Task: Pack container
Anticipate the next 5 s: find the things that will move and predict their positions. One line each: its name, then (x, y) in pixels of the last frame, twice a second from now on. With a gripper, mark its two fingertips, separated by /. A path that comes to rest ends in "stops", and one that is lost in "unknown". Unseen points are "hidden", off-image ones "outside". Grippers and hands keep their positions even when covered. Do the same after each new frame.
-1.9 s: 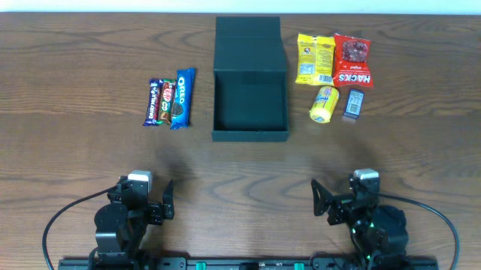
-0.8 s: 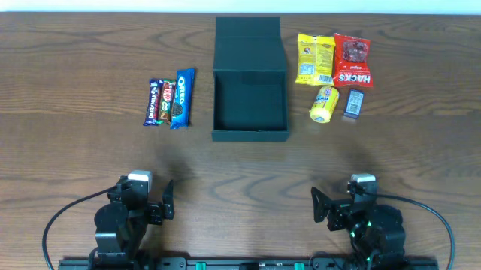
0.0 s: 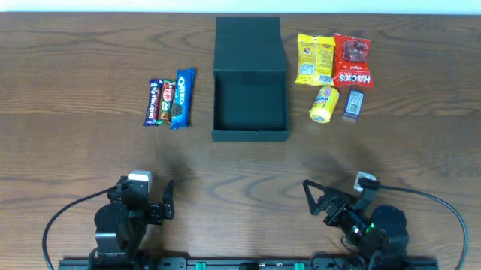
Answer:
dark green box with open lid: (250, 79) (250, 79) (250, 79) (250, 86) (249, 102) (249, 109) stops
robot's right gripper: (306, 182)/(324, 189) (286, 148)/(307, 149) (238, 108)/(273, 105) (259, 135)/(259, 135) (247, 157)/(247, 157) (262, 164)/(262, 164) (267, 139)/(279, 136) (277, 144)/(296, 146) (275, 155)/(285, 157) (284, 152)/(285, 152) (289, 148)/(289, 148)

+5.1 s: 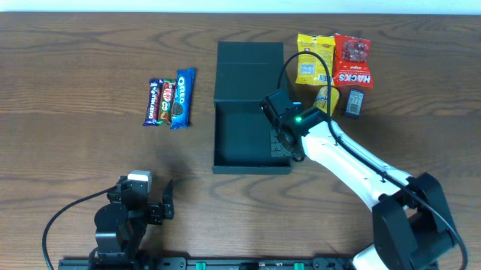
robot's left gripper: (134, 178)/(170, 182) (134, 178)/(170, 182) (134, 178)/(170, 182) (134, 177)/(170, 182) (136, 145)/(173, 152) (143, 82)/(177, 91) (167, 78)/(195, 82) (170, 93)/(202, 97) (174, 99)/(197, 101) (176, 102)/(196, 104) (179, 102)/(192, 103)
robot's right gripper: (289, 148)/(289, 148) (273, 150)/(310, 149) (301, 84)/(348, 87) (302, 95)/(349, 95) (284, 55)/(330, 47) (278, 47)/(323, 38) (315, 32)/(359, 30) stops

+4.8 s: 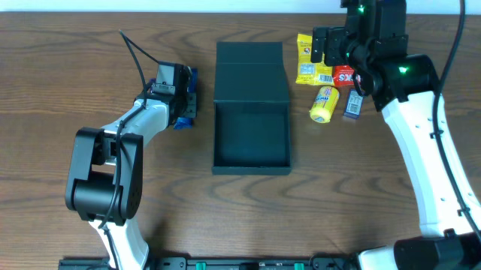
blue Oreo pack: (186, 98) (186, 90) (213, 65) (252, 103) (258, 113) (255, 115) (255, 114) (255, 116) stops
robot's left gripper: (178, 102)/(193, 103) (178, 89)/(191, 90) (202, 65)/(211, 77) (250, 100)/(250, 115) (254, 112)/(254, 127) (248, 113)/(249, 127) (248, 106)/(250, 120) (248, 108)/(250, 124) (245, 96)/(250, 128) (247, 95)/(248, 96) (214, 78)/(214, 78)
robot's right gripper: (314, 36)/(358, 33) (329, 33)/(373, 33) (355, 35)/(400, 39) (405, 41)/(450, 53) (415, 38)/(461, 51) (410, 39)/(456, 51) (407, 40)/(452, 52) (406, 41)/(451, 53) (406, 42)/(451, 53) (403, 42)/(447, 53) (378, 52)/(415, 62)

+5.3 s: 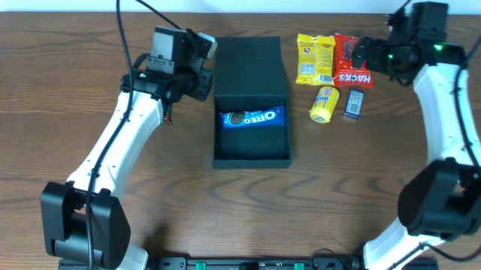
red Hacks candy bag: (352, 61) (352, 61) (353, 61) (354, 60) (356, 55) (377, 29) (339, 53) (265, 109) (238, 132) (235, 138) (235, 138)
robot's left gripper: (204, 74)/(209, 76) (194, 63)/(223, 77) (195, 63)/(225, 78) (195, 63)/(225, 78) (195, 64)/(225, 79) (195, 64)/(225, 79) (195, 59)/(225, 75) (159, 53)/(193, 64) (152, 52)/(186, 63) stops
robot's right gripper: (351, 53)/(385, 62) (347, 45)/(379, 54) (342, 55)/(372, 63) (343, 59)/(368, 66) (353, 60)/(360, 62) (380, 12)/(384, 12) (361, 53)/(363, 53) (260, 109)/(262, 109) (232, 138)/(236, 138) (230, 132)/(251, 133) (245, 137)/(245, 137)

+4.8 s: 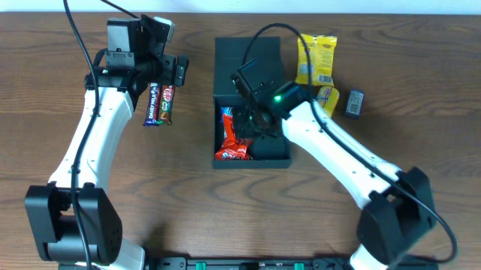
robot's left gripper: (152, 52)/(186, 63) (152, 52)/(186, 63) (152, 60)/(186, 70) (187, 115)/(188, 116) (207, 130)/(208, 130) stops
robot's right gripper: (245, 129)/(245, 129) (240, 142)/(240, 142) (233, 142)/(233, 142) (241, 130)/(241, 130) (239, 129)/(239, 129) (228, 132)/(228, 132) (240, 133)/(240, 133) (240, 153)/(240, 153) (234, 154)/(234, 154) (230, 150)/(230, 150) (322, 35)/(323, 35)

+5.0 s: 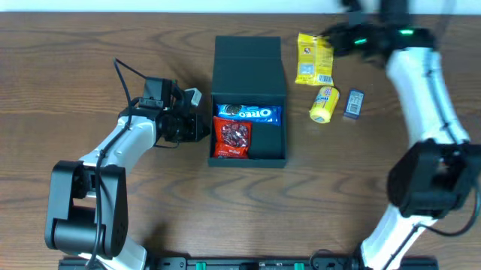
yellow snack bag: (316, 60) (316, 60) (314, 61) (310, 63) (328, 54) (346, 35) (337, 84) (289, 108) (241, 131) (238, 131) (235, 128)
robot's right gripper: (322, 35)/(323, 35) (336, 40)/(355, 47) (325, 39)/(341, 47) (317, 51)/(319, 52) (331, 32)/(331, 32) (346, 10)/(346, 10) (323, 65)/(323, 65) (258, 89)/(258, 89) (239, 117)/(239, 117) (248, 112)/(248, 112) (243, 109)/(243, 109)

